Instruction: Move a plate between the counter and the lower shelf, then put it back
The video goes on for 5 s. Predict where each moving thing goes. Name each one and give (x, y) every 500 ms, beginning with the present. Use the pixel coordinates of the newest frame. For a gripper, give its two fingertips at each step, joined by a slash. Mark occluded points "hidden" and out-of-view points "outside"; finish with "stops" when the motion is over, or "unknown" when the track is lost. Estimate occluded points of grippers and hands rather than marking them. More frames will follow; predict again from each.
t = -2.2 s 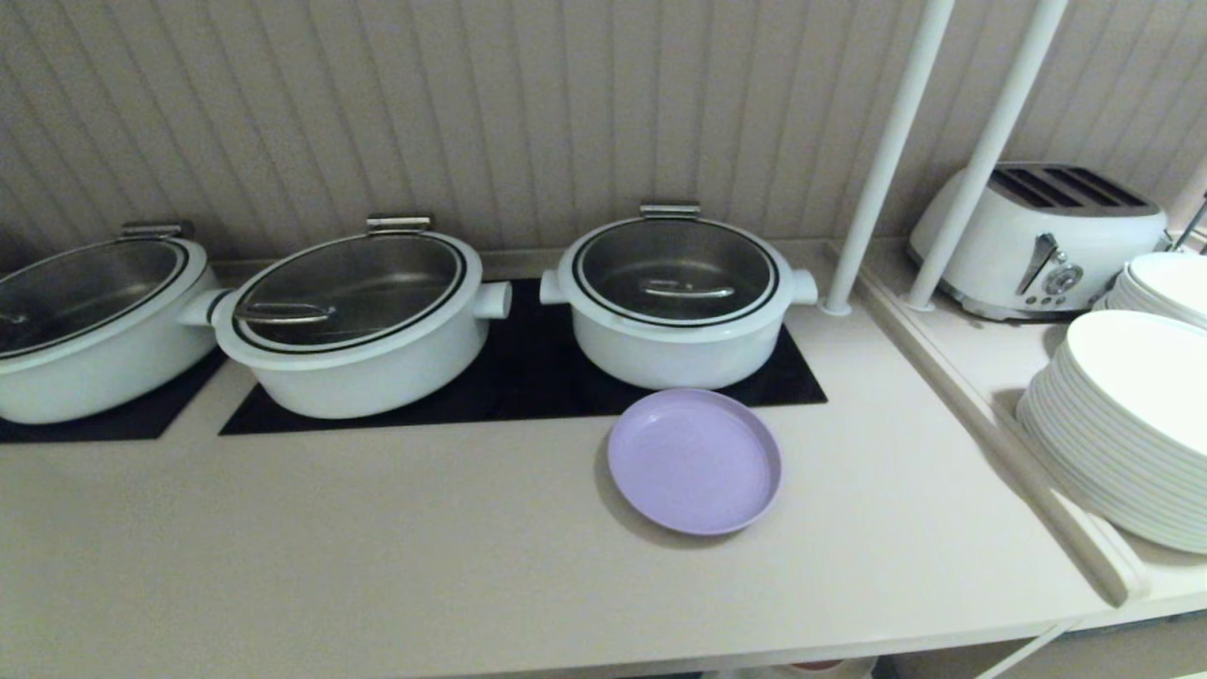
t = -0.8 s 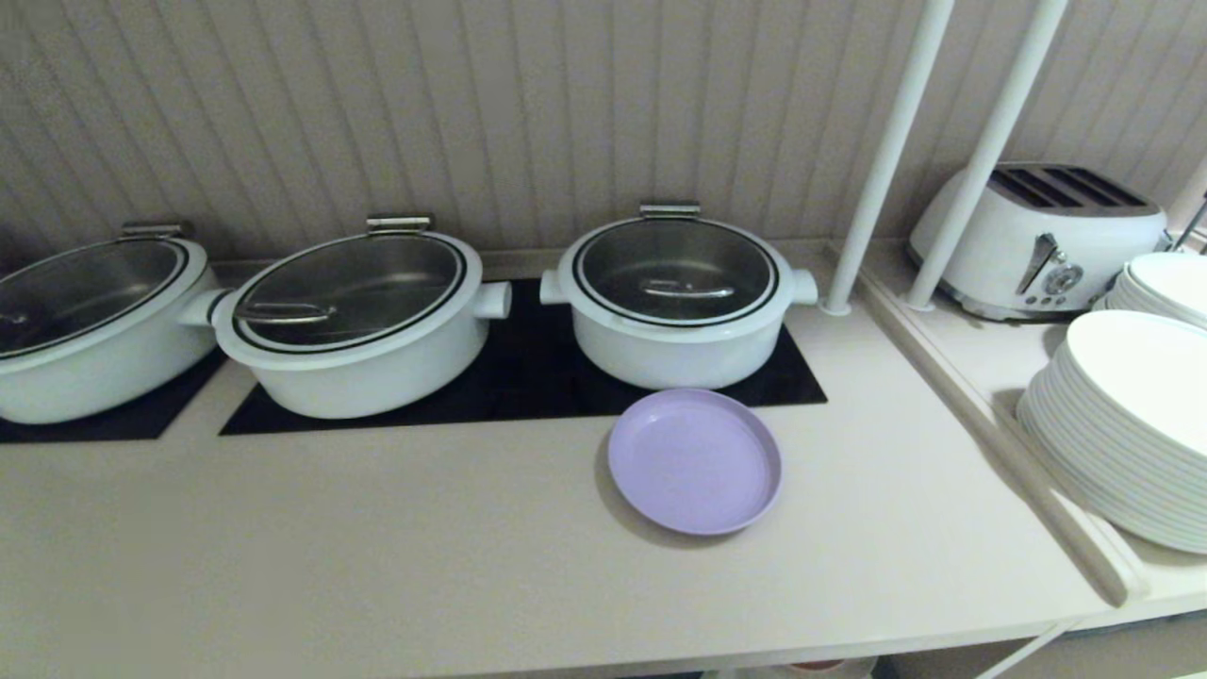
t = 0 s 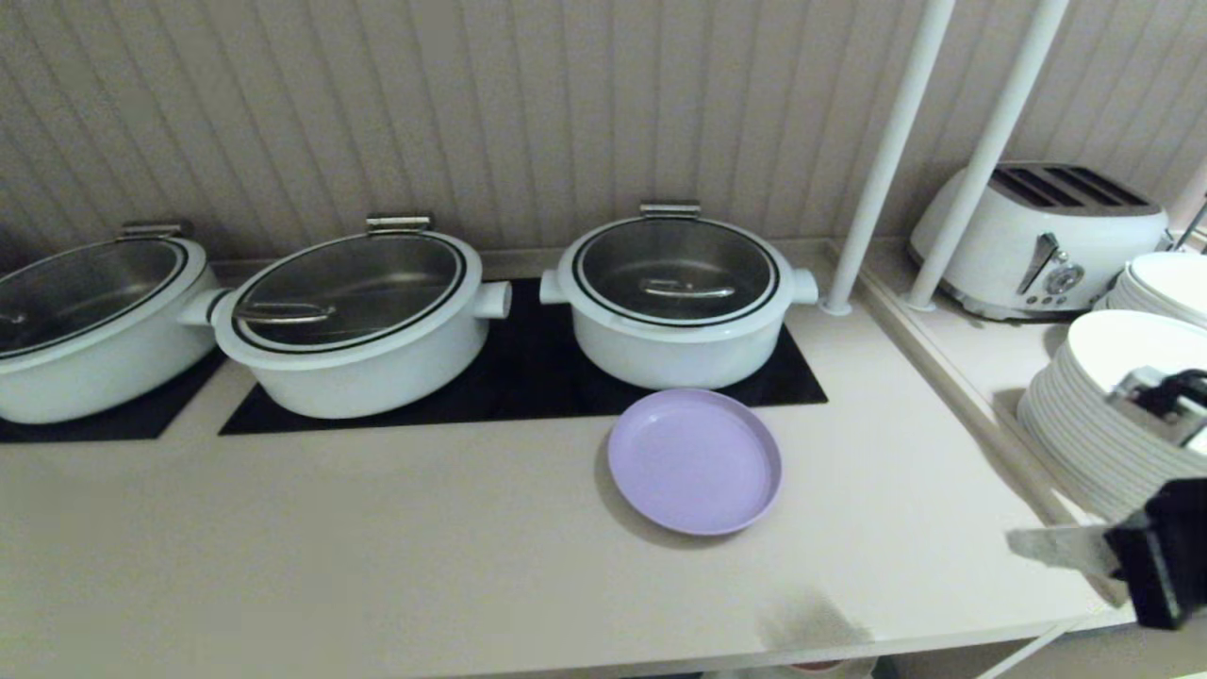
purple plate: (694, 462) (694, 462) (694, 462) (694, 462) (694, 462) (694, 462) (694, 462) (694, 462) (696, 462) (709, 461) (723, 459)
robot's right gripper: (1011, 548)/(1013, 547) (863, 480)/(866, 479) (804, 465)/(807, 464) (780, 459)/(805, 457) (753, 459)/(808, 454) (738, 454)/(804, 446) (726, 463)/(793, 448) (724, 468)/(791, 453) (758, 460)/(778, 455) (767, 456)/(776, 453) (784, 439)/(789, 438)

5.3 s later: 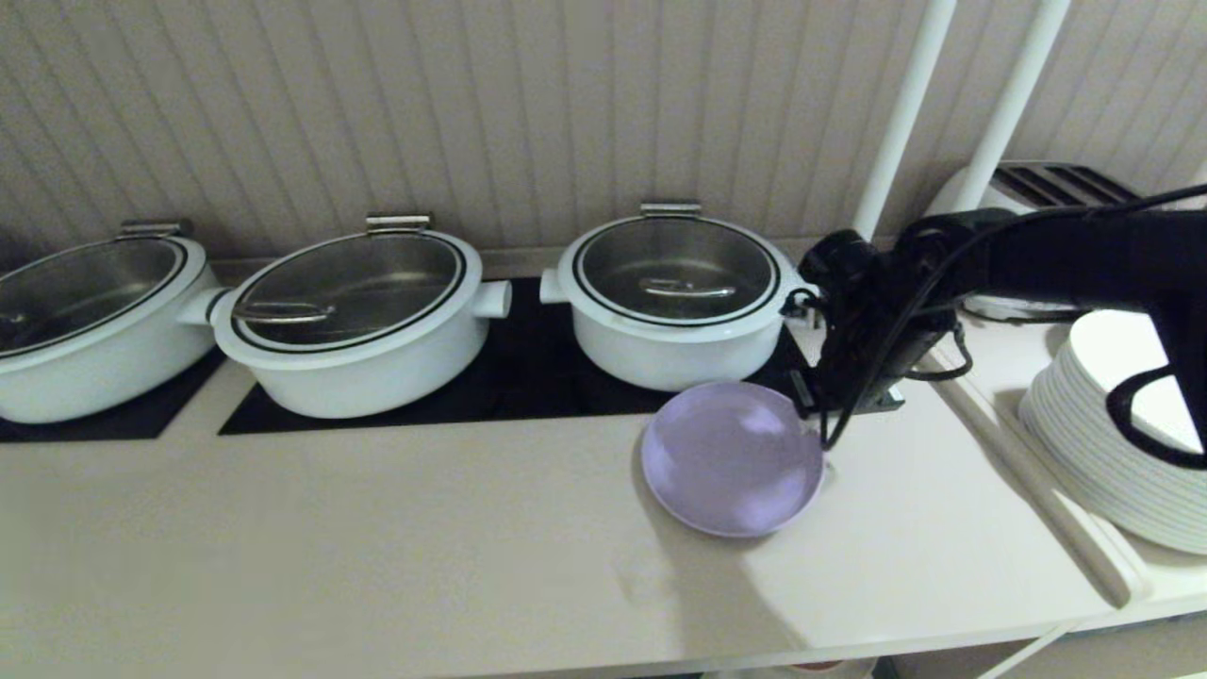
purple plate: (732, 458) (764, 469) (789, 475) (832, 514) (895, 579) (927, 633) (939, 659) (943, 672) (946, 677) (950, 677) (958, 677)
robot's right gripper: (807, 430)/(811, 430) (844, 442)/(849, 442) (875, 452)/(880, 452) (928, 494)/(933, 495) (1006, 562)/(1012, 562) (1054, 632)/(1061, 632) (1074, 668)/(1081, 668) outside outside outside outside

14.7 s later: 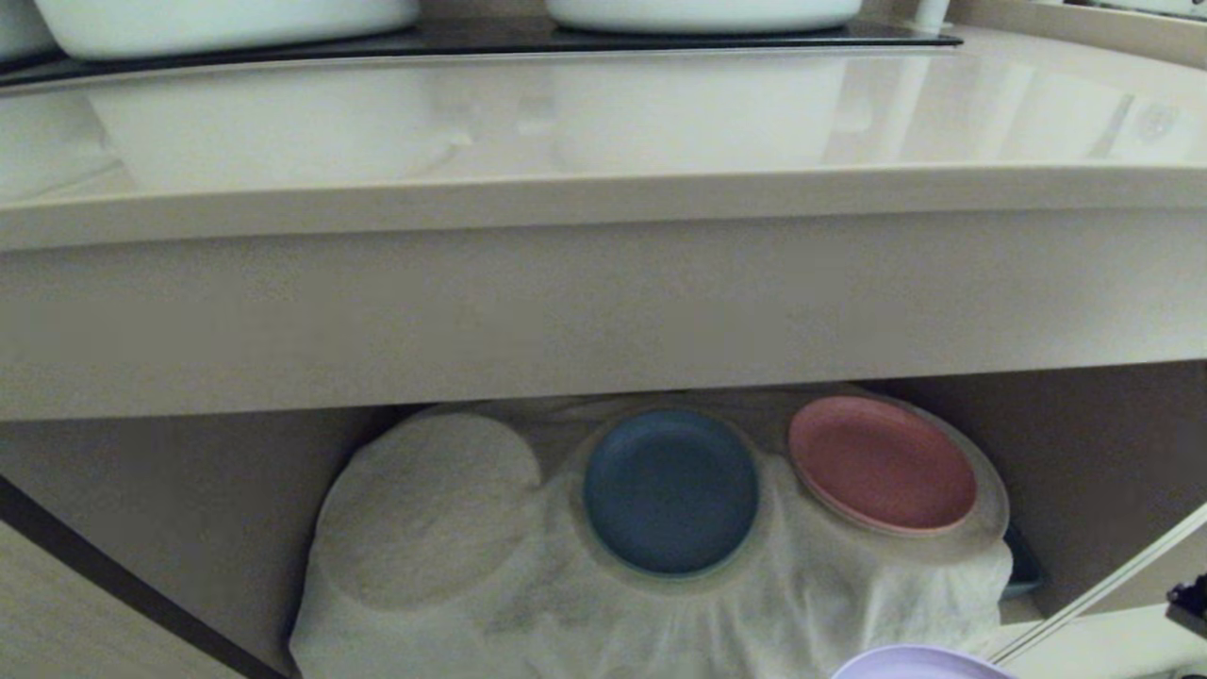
purple plate: (968, 677) (973, 677) (979, 677) (983, 677) (983, 677) (982, 677) (981, 677) (977, 677) (961, 677) (939, 677) (918, 677)

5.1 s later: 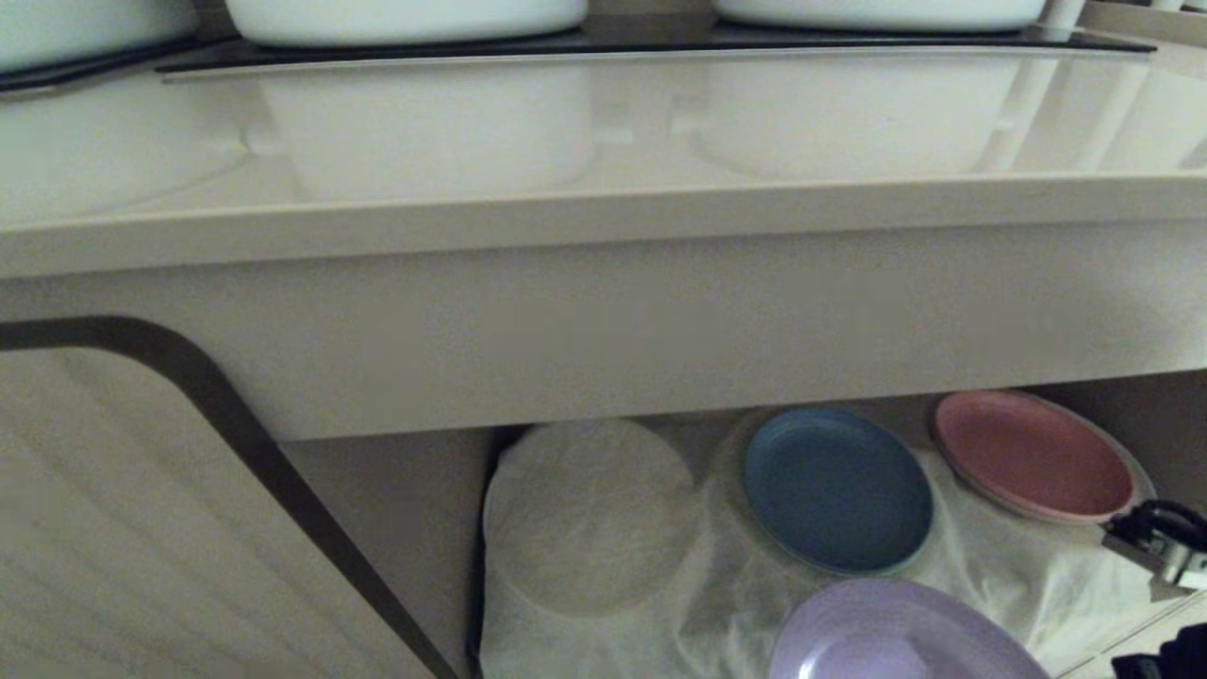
purple plate: (915, 677) (865, 651) (804, 610) (738, 564) (682, 542) (649, 526) (634, 509) (613, 502) (616, 509) (613, 503) (607, 494)
robot's right gripper: outside (980, 657)/(986, 658) (907, 595)/(912, 595) (828, 547)/(833, 548) (765, 517)/(770, 518) (736, 506)/(741, 507) (721, 496)/(725, 497) (695, 487)/(699, 488) (701, 500)/(705, 501) (699, 497)/(703, 498) (688, 484)/(692, 485)

